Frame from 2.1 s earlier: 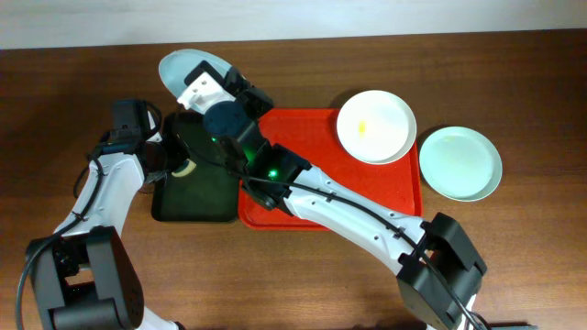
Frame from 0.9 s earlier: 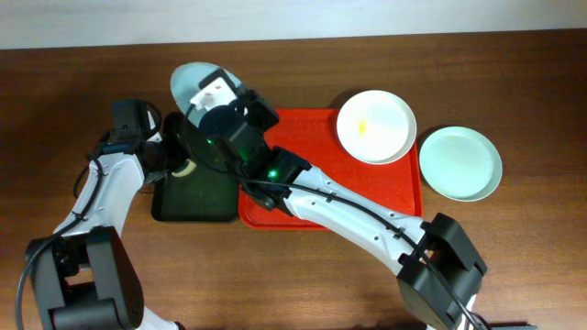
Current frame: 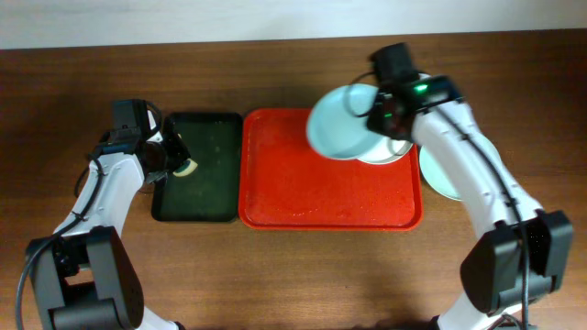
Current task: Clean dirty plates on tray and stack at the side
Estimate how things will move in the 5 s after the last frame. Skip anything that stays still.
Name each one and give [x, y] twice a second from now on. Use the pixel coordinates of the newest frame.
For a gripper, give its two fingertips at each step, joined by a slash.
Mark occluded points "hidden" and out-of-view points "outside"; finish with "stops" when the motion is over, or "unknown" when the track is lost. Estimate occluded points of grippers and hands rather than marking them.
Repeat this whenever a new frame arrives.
light blue plate: [348, 122] [460, 144] [462, 163] stops
white plate: [376, 127] [376, 127] [376, 127] [376, 127] [376, 127] [376, 127] [376, 127] [375, 131] [362, 153] [323, 173] [321, 172]
robot's right gripper: [392, 124]/[393, 124] [507, 158]/[507, 159] [507, 179]/[511, 183] [479, 163]/[507, 187] [362, 141]/[400, 139] [336, 148]/[367, 142] [342, 145]/[355, 143] [342, 147]/[354, 145] [325, 159]/[326, 159] [290, 191]/[298, 190] [338, 167]/[355, 169]

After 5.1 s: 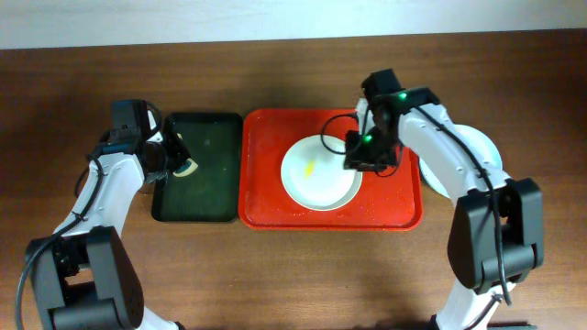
white plate: [321, 172] [321, 172] [321, 172] [322, 171] [325, 166] [327, 161] [327, 161] [327, 161] [326, 165] [323, 172] [319, 177]
green and yellow sponge: [182, 158] [182, 158] [182, 158] [182, 158] [182, 158] [182, 158] [182, 158] [182, 158] [191, 154] [206, 147] [222, 144]
robot's left gripper: [179, 158]/[182, 157] [179, 159]/[182, 157] [179, 159]/[182, 157] [179, 159]/[182, 157] [179, 159]/[182, 157] [179, 159]/[182, 157] [179, 159]/[182, 157] [179, 159]/[182, 157] [179, 158]/[181, 157] [190, 162]/[190, 162] [236, 142]/[236, 142]
robot's right gripper: [349, 169]/[361, 170] [368, 189]/[378, 192] [370, 186]/[379, 190] [358, 183]/[367, 186] [367, 180]/[368, 180] [365, 151]/[384, 151] [369, 162]/[382, 163] [367, 161]/[375, 163] [365, 170]/[365, 170] [360, 186]/[360, 186] [365, 188]/[365, 188]

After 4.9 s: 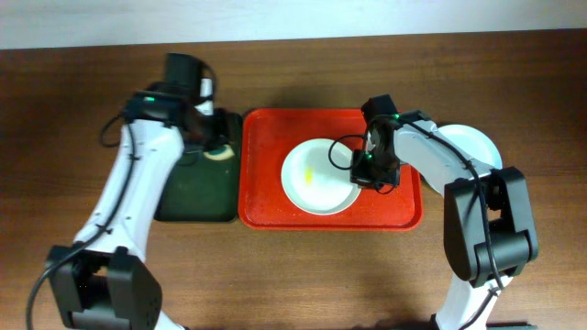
white plate: [321, 177] [311, 177] [301, 178] [293, 178] [291, 179] [292, 182] stops
green and yellow sponge: [218, 142] [237, 153] [256, 163] [271, 171] [276, 171] [269, 159] [263, 160] [263, 167] stops
robot's left gripper: [220, 139]/[220, 139] [265, 157]/[265, 157] [266, 164]/[266, 164] [273, 171]/[273, 171] [287, 175]/[287, 175] [272, 154]/[272, 154] [264, 161]/[264, 161] [267, 167]/[267, 167] stops
robot's right gripper: [365, 188]/[365, 188] [348, 193]/[349, 193] [337, 189]/[337, 189] [332, 189]/[332, 189] [331, 191]/[332, 191] [331, 195]/[338, 197] [336, 184]/[346, 186] [337, 182]/[343, 183] [333, 185]/[338, 185] stops

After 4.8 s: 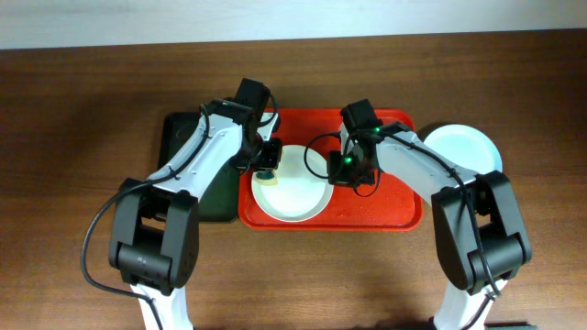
green and yellow sponge: [267, 168] [266, 168] [273, 167] [280, 167] [281, 167] [280, 166] [275, 159] [274, 171] [297, 169] [256, 157] [224, 169]
robot's left gripper: [270, 167]/[270, 167] [268, 167]/[268, 167] [274, 180]/[274, 180] [289, 170]/[289, 170] [272, 184]/[272, 184] [295, 184]/[295, 184] [274, 158]/[274, 158] [274, 170]/[274, 170] [303, 170]/[303, 170] [259, 154]/[259, 154] [210, 164]/[211, 164]

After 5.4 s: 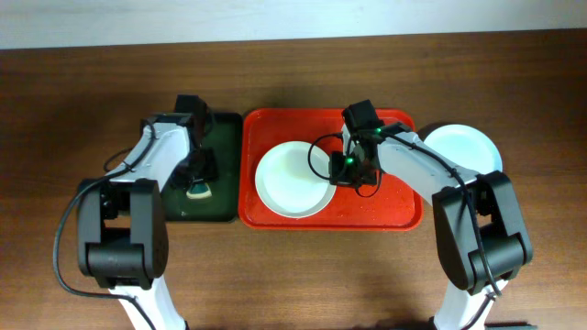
white plate: [295, 180] [295, 180] [295, 180] [297, 186] [284, 145] [252, 122] [215, 106] [186, 89] [195, 87] [206, 90] [234, 91]
robot's left gripper: [186, 185]/[209, 181] [110, 121]/[155, 98] stops
robot's right gripper: [337, 183]/[338, 183] [334, 183]/[341, 184] [338, 185]/[338, 185] [338, 190]/[338, 190] [329, 150]/[329, 150] [283, 128]/[283, 128] [259, 115]/[259, 115] [228, 90]/[228, 90] [231, 85]/[231, 85] [247, 79]/[247, 79] [272, 90]/[273, 90]

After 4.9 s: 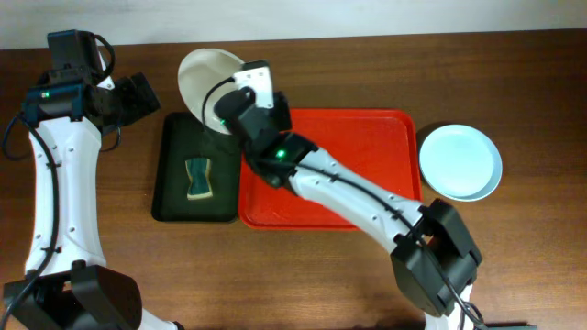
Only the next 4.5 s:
white plate: [216, 92] [310, 90] [420, 131] [462, 165] [465, 167] [465, 167] [464, 166] [461, 163] stops
robot's right gripper: [264, 90]/[265, 90] [329, 107]/[329, 107] [464, 168]/[464, 168] [502, 189]/[506, 192] [491, 181]/[518, 205] [516, 203]/[516, 203] [503, 201]/[504, 201] [492, 188]/[501, 195] [435, 134]/[471, 150] [410, 135]/[447, 146]

